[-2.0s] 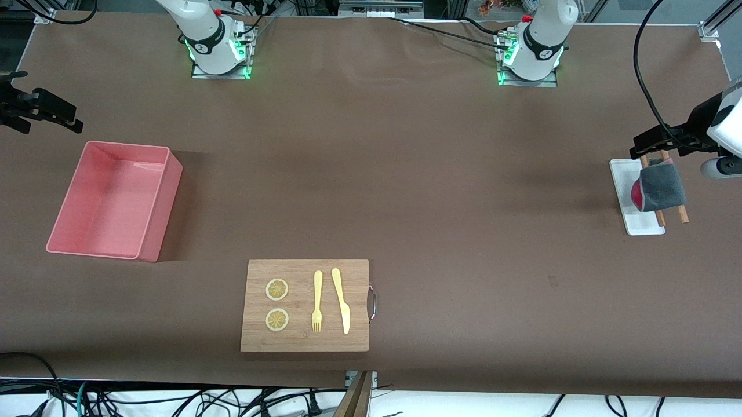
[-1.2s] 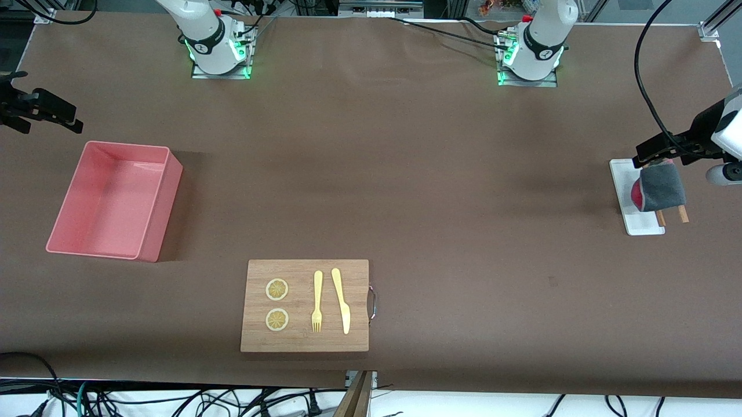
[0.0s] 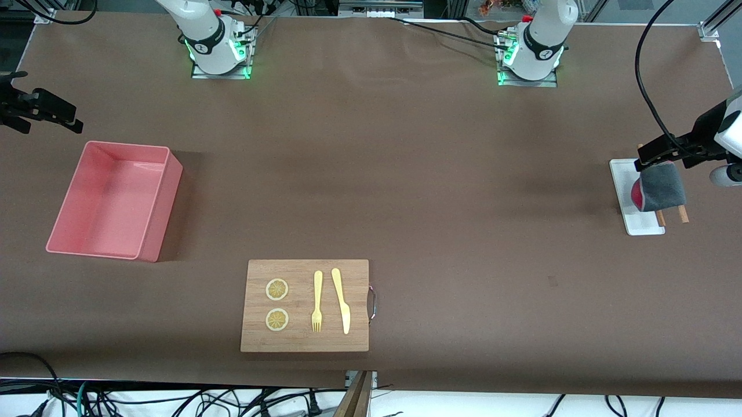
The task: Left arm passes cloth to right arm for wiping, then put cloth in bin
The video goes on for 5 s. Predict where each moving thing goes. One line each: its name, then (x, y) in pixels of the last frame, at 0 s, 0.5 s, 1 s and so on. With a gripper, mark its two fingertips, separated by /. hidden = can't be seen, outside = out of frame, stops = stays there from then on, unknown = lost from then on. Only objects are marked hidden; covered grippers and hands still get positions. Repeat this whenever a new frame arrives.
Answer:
robot's left gripper: (637, 167)/(682, 163) (641, 165)/(687, 165) (647, 159)/(693, 158) (673, 175)/(718, 172) (679, 191)/(711, 191) (677, 193)/(706, 194) (675, 195)/(698, 197) (680, 198)/(695, 199) (677, 199)/(692, 200) (679, 200)/(685, 200) (683, 201)/(684, 201)
robot's right gripper: (30, 129)/(79, 129) (30, 129)/(79, 129) (31, 130)/(79, 130) (31, 130)/(79, 130) (31, 130)/(79, 130) (31, 130)/(79, 130) (31, 130)/(79, 130) (33, 132)/(81, 132) (39, 137)/(86, 136) (70, 148)/(114, 146) (76, 154)/(120, 151)

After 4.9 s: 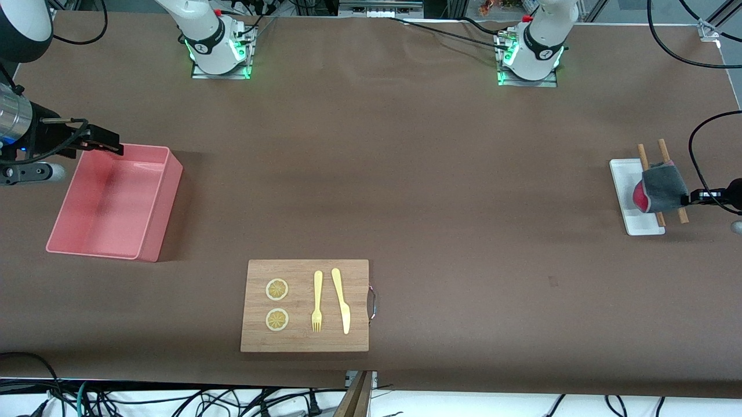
grey and red cloth: (661, 188) (664, 191) (670, 194) (624, 202) (541, 190) (451, 172) (362, 155) (336, 157) (321, 159) stops
robot's left gripper: (683, 201)/(684, 201) (685, 202)/(687, 202) (689, 201)/(691, 201) (646, 203)/(648, 203) (538, 191)/(539, 191) (441, 169)/(442, 168) (361, 149)/(363, 149) (323, 153)/(324, 152) stops
robot's right gripper: (76, 154)/(120, 151) (80, 156)/(123, 153) (100, 157)/(142, 160) (138, 159)/(175, 169) (163, 167)/(198, 179) (207, 183)/(239, 198) (239, 186)/(267, 204) (256, 182)/(284, 202) (264, 176)/(290, 198) (265, 155)/(291, 181) (265, 141)/(283, 172)

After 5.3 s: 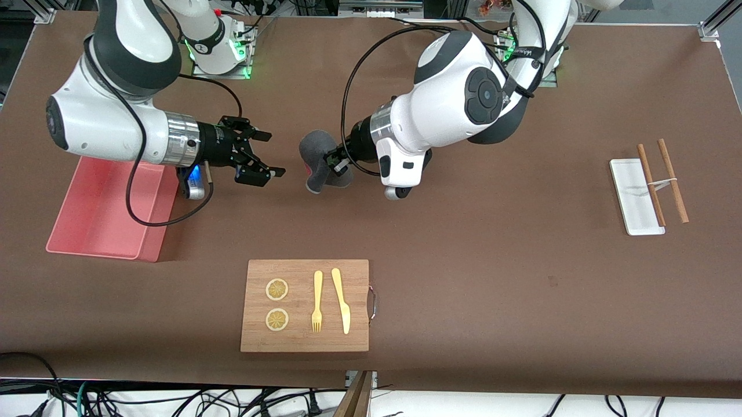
grey and red cloth: (323, 161) (324, 161) (325, 161) (327, 162) (328, 162) (325, 160) (317, 172) (307, 189) (304, 196) (267, 192) (266, 193)
robot's left gripper: (326, 157)/(327, 156) (326, 158)/(327, 156) (327, 158)/(328, 157) (327, 158)/(328, 157) (327, 159)/(328, 158) (324, 165)/(334, 153) (350, 190)/(371, 158) (383, 200)/(403, 166) (452, 204)/(474, 170) (534, 167)/(565, 142) (568, 140)/(607, 127)
robot's right gripper: (270, 139)/(282, 171) (287, 139)/(296, 172) (300, 140)/(308, 172) (308, 151)/(311, 163) (310, 156)/(310, 157) (309, 156)/(310, 157) (307, 165)/(307, 166) (298, 178)/(298, 179) (283, 187)/(283, 188) (237, 193)/(237, 193) (216, 194)/(216, 195)

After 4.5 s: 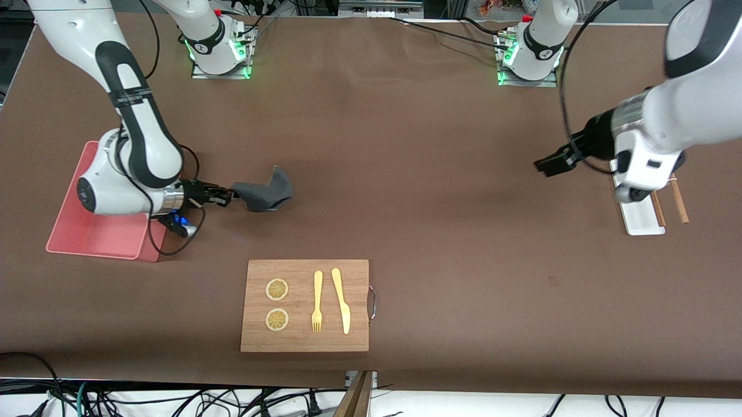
grey and red cloth: (265, 192) (266, 193) (267, 195) (286, 194) (306, 194) (277, 196) (228, 196) (159, 184) (95, 175) (107, 189) (132, 190)
robot's left gripper: (537, 165)/(569, 140) (569, 141)/(609, 128) (594, 169)/(637, 168) (594, 172)/(637, 171) (601, 175)/(644, 174) (601, 177)/(644, 175) (608, 174)/(651, 173) stops
robot's right gripper: (234, 193)/(235, 193) (217, 194)/(217, 194) (255, 201)/(256, 202) (307, 198)/(307, 199) (297, 206)/(297, 206) (251, 212)/(252, 212) (214, 201)/(215, 201) (132, 174)/(133, 174) (67, 167)/(68, 167) (81, 185)/(82, 185) (109, 190)/(110, 190)

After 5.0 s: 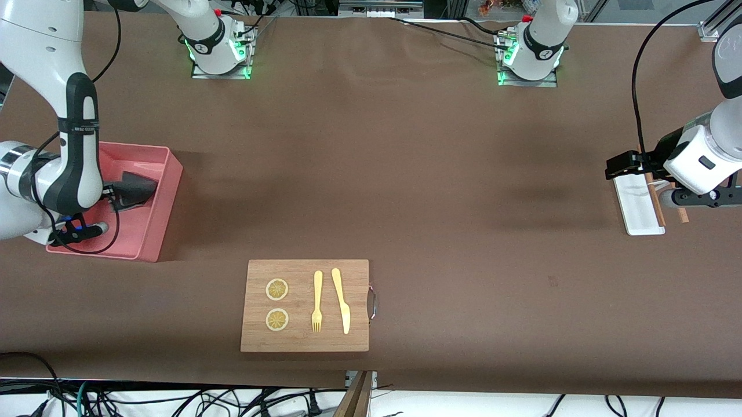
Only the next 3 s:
robot's right gripper: (110, 190)/(111, 190) (114, 195)/(119, 194) (90, 205)/(118, 199) (85, 175)/(122, 173) (88, 144)/(128, 144) (46, 120)/(95, 121) (48, 113)/(96, 115)

